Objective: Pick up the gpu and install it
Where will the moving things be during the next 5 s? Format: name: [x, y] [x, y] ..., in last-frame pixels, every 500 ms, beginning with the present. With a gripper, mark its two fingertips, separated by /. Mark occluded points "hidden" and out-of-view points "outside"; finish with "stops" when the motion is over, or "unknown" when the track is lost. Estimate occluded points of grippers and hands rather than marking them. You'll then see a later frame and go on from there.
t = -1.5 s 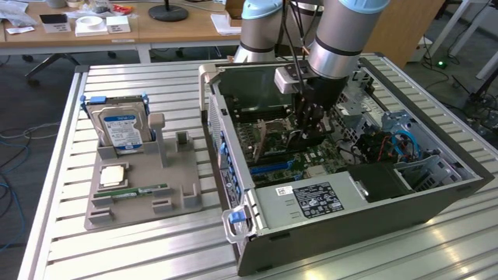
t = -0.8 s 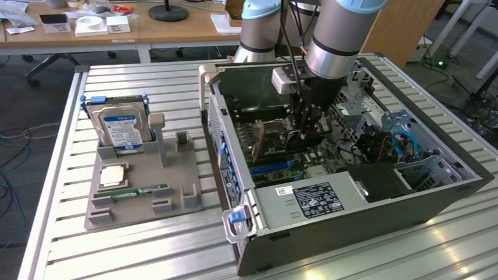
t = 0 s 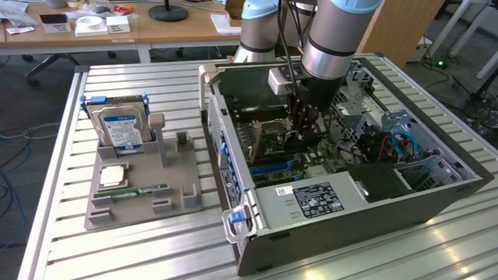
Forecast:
gripper: [292, 136]/[295, 141] [292, 137]/[295, 143] [291, 137]/[294, 143] [290, 138]/[293, 143] [290, 139]/[293, 145] [290, 139]/[293, 145] [289, 140]/[292, 146] [288, 141]/[291, 146] stops

